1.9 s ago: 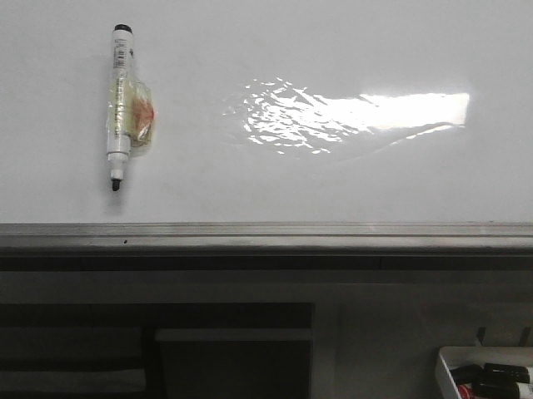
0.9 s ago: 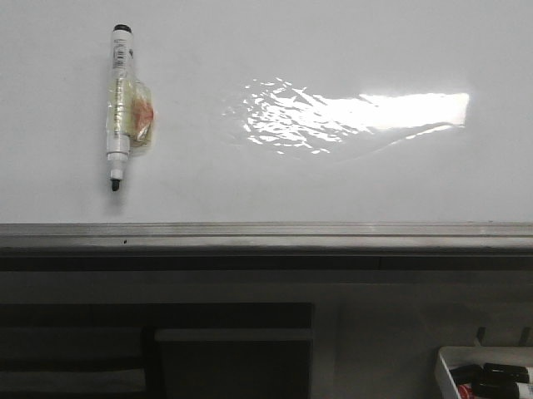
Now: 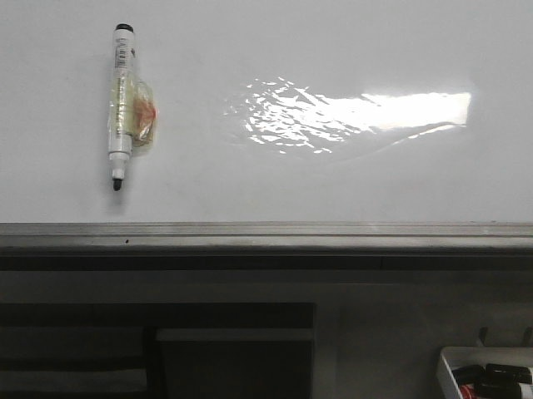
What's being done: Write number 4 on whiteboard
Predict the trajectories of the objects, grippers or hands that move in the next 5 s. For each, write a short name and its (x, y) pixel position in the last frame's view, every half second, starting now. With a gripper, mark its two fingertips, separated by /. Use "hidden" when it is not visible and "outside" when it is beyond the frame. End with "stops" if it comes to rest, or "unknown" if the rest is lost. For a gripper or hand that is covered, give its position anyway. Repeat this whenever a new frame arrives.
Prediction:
white marker with taped red magnet: (124, 109) (124, 109) (124, 109) (124, 109) (124, 109) (124, 109) (147, 114) (198, 118) (212, 81) (222, 59) (227, 76)
left gripper: outside outside outside outside (114, 121)/(108, 112) (133, 142)/(124, 133) (157, 170)/(147, 159) (182, 200)/(170, 180) (183, 170)/(169, 134) (183, 151)/(169, 106) (183, 170)/(185, 112)

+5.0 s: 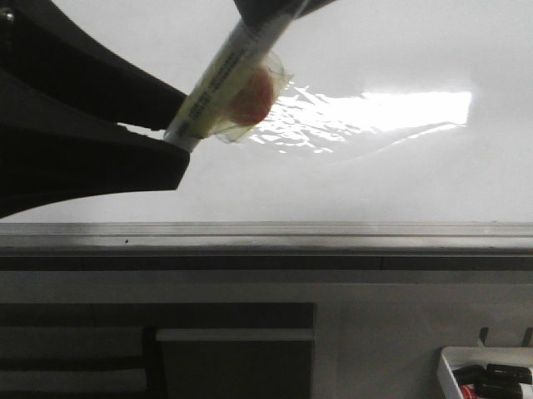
white marker with taped red magnet: (227, 76) (254, 35) (243, 8) (232, 66) (287, 31) (275, 54) (243, 99) (213, 122) (196, 110) (189, 93) (145, 96)
left gripper: (183, 170)/(185, 112) outside outside outside outside outside outside (157, 145)/(145, 98) (179, 172)/(168, 142) (177, 152)/(167, 132) (144, 137)/(135, 127)
right gripper: (248, 20)/(287, 18) outside outside (239, 35)/(268, 44) outside outside outside (210, 69)/(255, 71) (192, 62)/(240, 67) outside outside

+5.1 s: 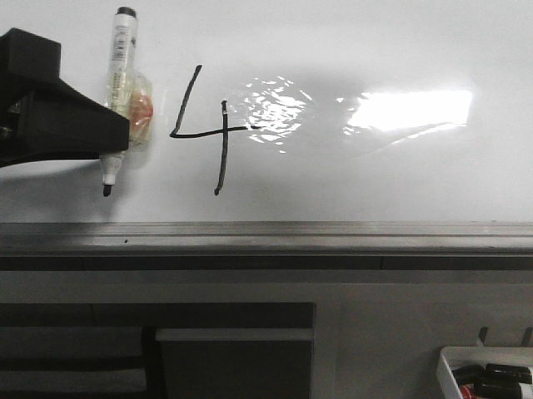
white marker with taped red magnet: (124, 103) (103, 89) stops
left gripper: (127, 136)/(119, 127) (113, 114)/(105, 112) (113, 116)/(104, 114) outside outside outside outside outside outside outside outside

